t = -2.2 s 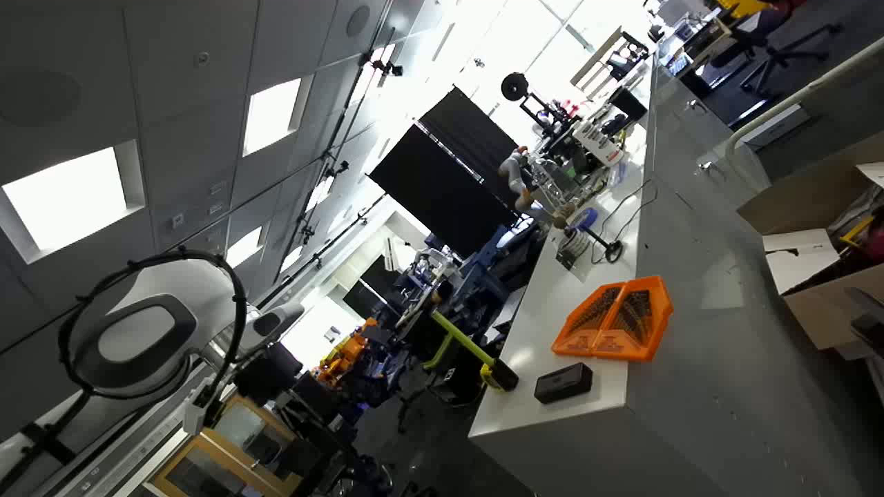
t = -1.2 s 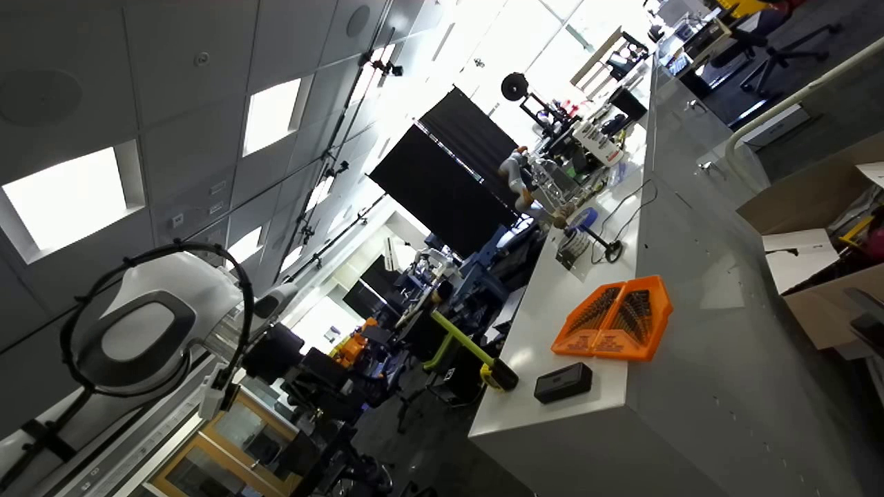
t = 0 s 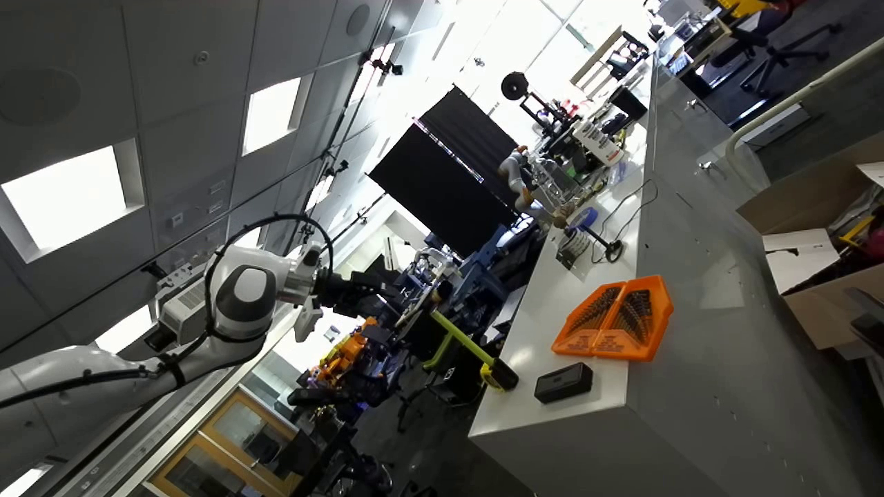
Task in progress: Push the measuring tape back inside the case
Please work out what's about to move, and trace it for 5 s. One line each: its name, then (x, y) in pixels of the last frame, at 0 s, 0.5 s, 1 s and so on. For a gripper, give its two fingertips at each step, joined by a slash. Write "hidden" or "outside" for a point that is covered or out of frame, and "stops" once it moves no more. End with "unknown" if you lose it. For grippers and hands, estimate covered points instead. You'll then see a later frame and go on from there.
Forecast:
gripper: (394, 292)/(380, 311) (410, 285)/(395, 303) (410, 284)/(396, 302) (409, 292)/(403, 300) (416, 299)/(416, 299) (419, 303)/(419, 303) (419, 306)/(419, 306) (424, 306)/(424, 306) (427, 306)/(426, 306) (431, 307)/(431, 307) (434, 308)/(434, 309)

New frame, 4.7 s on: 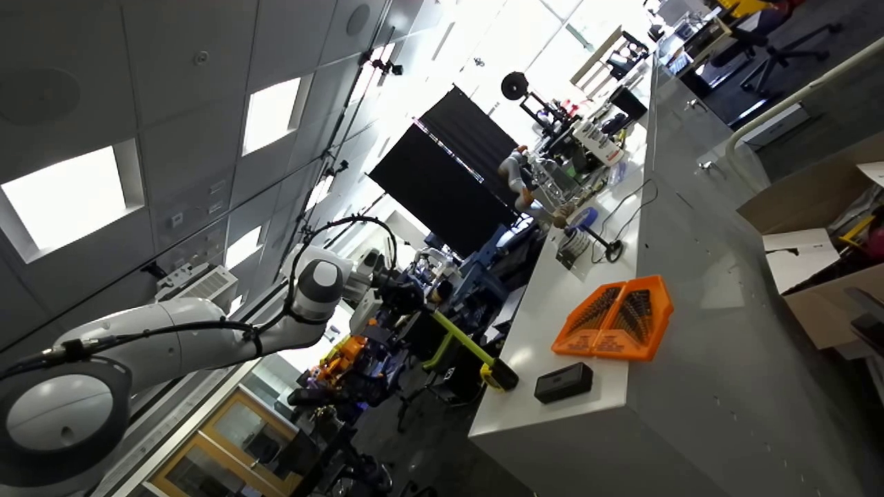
yellow and black measuring tape: (483, 359) (483, 359) (485, 360) (487, 363) (490, 365) (492, 367) (494, 368) stops
gripper: (433, 308)/(433, 308) (435, 309)/(435, 309) (441, 315)/(441, 315) (445, 320)/(445, 320) (451, 330)/(451, 330) (462, 340)/(462, 340) (470, 344)/(470, 344) (472, 343)/(472, 343) (477, 352)/(476, 352) stops

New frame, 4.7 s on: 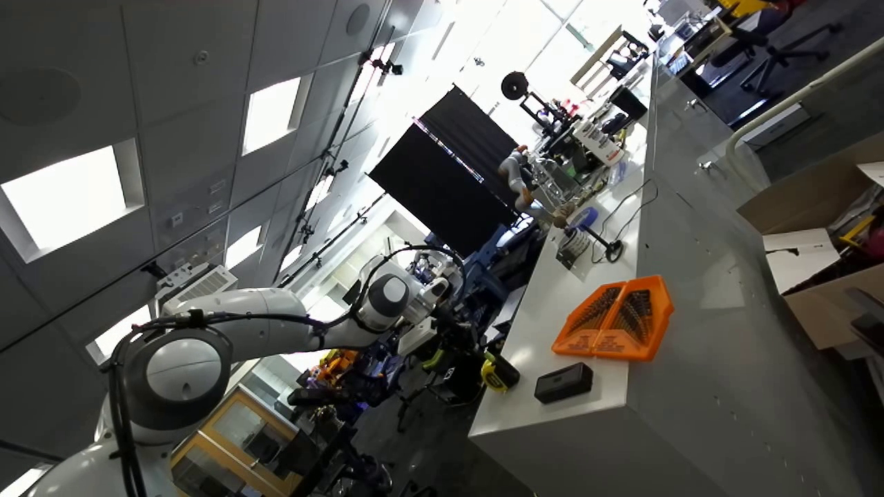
gripper: (482, 356)/(482, 356) (482, 354)/(482, 354) (487, 359)/(486, 359) (479, 355)/(479, 355) (466, 341)/(466, 341) (476, 343)/(476, 343) (483, 347)/(483, 347) (486, 350)/(486, 350) (488, 351)/(488, 352) (495, 359)/(495, 359) (479, 338)/(478, 338)

